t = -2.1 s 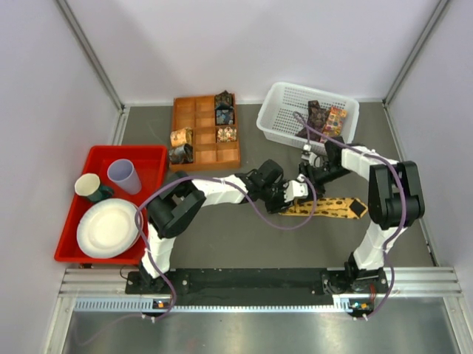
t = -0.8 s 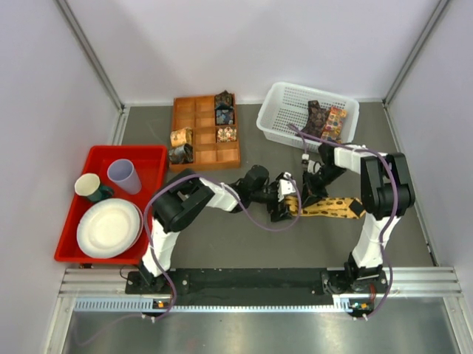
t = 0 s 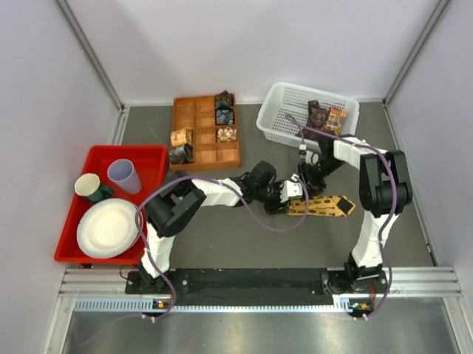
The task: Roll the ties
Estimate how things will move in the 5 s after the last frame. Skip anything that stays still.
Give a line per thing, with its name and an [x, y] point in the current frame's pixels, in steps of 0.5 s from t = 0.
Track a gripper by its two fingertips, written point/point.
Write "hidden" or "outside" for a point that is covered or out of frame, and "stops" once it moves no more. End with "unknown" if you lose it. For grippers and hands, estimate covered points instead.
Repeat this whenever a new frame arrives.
yellow patterned tie: [319, 206] [318, 205] [315, 205] [314, 205] [314, 204] [314, 204] [314, 204] [312, 203] [310, 202] [306, 202] [305, 203]
robot's left gripper: [286, 202]/[286, 211] [282, 202]/[283, 211] [281, 197]/[283, 217] [271, 185]/[278, 207] [284, 191]/[286, 213] [291, 190]/[294, 211] [295, 197]/[296, 210] [292, 201]/[293, 212] [288, 201]/[289, 211] [282, 201]/[284, 211] [281, 202]/[283, 212]
robot's right gripper: [296, 199]/[301, 200] [285, 202]/[292, 206] [288, 205]/[288, 205] [297, 206]/[297, 206] [298, 206]/[298, 206] [298, 206]/[298, 206] [297, 207]/[297, 207] [292, 209]/[292, 209] [290, 208]/[290, 208] [291, 196]/[296, 198] [282, 199]/[287, 202]

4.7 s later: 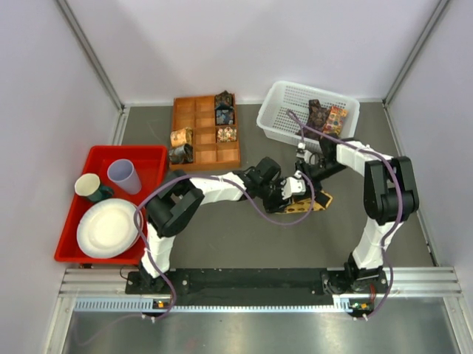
robot's left gripper: [281, 202]/[283, 212] [281, 202]/[283, 212] [282, 202]/[283, 214] [284, 198]/[287, 215] [284, 197]/[288, 215] [291, 196]/[294, 209] [296, 197]/[298, 207] [285, 199]/[285, 207] [284, 200]/[285, 208] [284, 199]/[285, 210] [288, 196]/[290, 213]
robot's right gripper: [287, 198]/[293, 201] [282, 201]/[284, 202] [285, 202]/[285, 202] [287, 202]/[287, 202] [290, 201]/[290, 201] [298, 202]/[298, 202] [298, 202]/[298, 202] [300, 196]/[305, 199] [289, 194]/[294, 198] [289, 199]/[289, 199] [293, 200]/[293, 200]

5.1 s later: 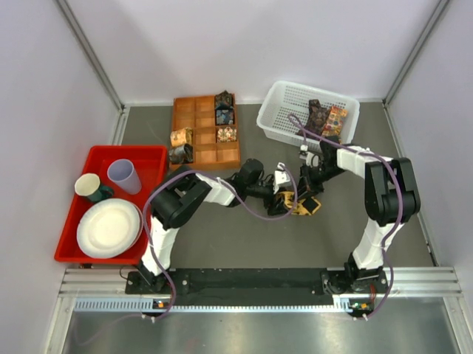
robot's right gripper: [294, 201]/[294, 201] [298, 200]/[298, 200] [300, 196]/[308, 198] [287, 199]/[292, 201] [291, 201]/[291, 201] [298, 203]/[298, 203] [298, 202]/[306, 203] [296, 201]/[312, 209] [284, 201]/[297, 208] [287, 203]/[298, 209] [295, 207]/[295, 207]

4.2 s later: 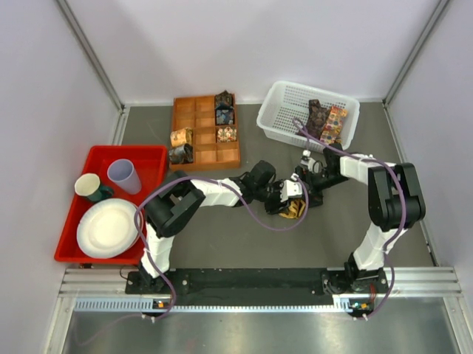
yellow patterned tie: [293, 209] [293, 209] [293, 208] [292, 208] [292, 208] [292, 204] [289, 186] [285, 169] [277, 164] [271, 160] [271, 161]
robot's left gripper: [287, 203]/[287, 212] [287, 203]/[287, 213] [286, 202]/[287, 213] [282, 199]/[285, 220] [293, 203]/[293, 216] [291, 199]/[291, 221] [256, 180]/[264, 201] [239, 156]/[249, 158] [256, 165]/[259, 162] [270, 164]/[268, 162] [271, 165]/[269, 163]
robot's right gripper: [285, 202]/[297, 208] [291, 205]/[297, 208] [295, 207]/[295, 207] [295, 208]/[295, 208] [294, 208]/[294, 208] [294, 208]/[294, 208] [298, 197]/[298, 197] [291, 170]/[291, 170] [280, 164]/[280, 164] stops

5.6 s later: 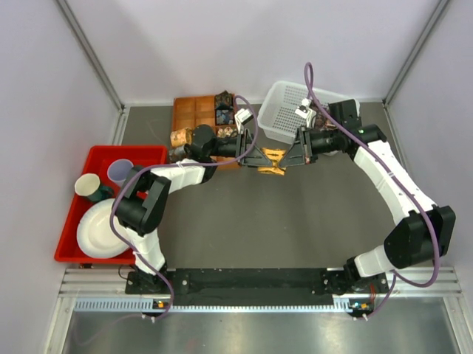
yellow patterned tie: [272, 161] [273, 161] [271, 164] [253, 150] [216, 149] [219, 152] [226, 153] stops
robot's left gripper: [274, 166]/[272, 164] [275, 165]/[274, 164] [273, 167]/[273, 166] [254, 154]/[257, 158] [210, 145]/[211, 156] [212, 150]/[212, 160] [220, 148]/[220, 159] [222, 149]/[222, 159] [225, 152]/[224, 162] [225, 151]/[224, 162] [225, 146]/[224, 163]
robot's right gripper: [279, 165]/[279, 165] [280, 165]/[280, 165] [279, 166]/[284, 165] [278, 167]/[292, 163] [281, 164]/[297, 159] [283, 163]/[300, 158] [285, 161]/[302, 156] [286, 159]/[303, 155] stops

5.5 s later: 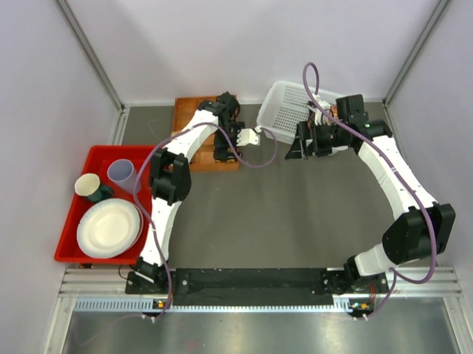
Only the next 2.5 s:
robot's left gripper: [226, 142]/[224, 162] [228, 143]/[225, 161] [227, 145]/[226, 151] [231, 145]/[230, 148] [234, 147]/[234, 150] [229, 122]/[232, 144]
robot's right gripper: [286, 157]/[304, 154] [286, 157]/[303, 154] [286, 157]/[303, 154] [286, 157]/[303, 154] [287, 156]/[304, 154] [295, 143]/[313, 139]

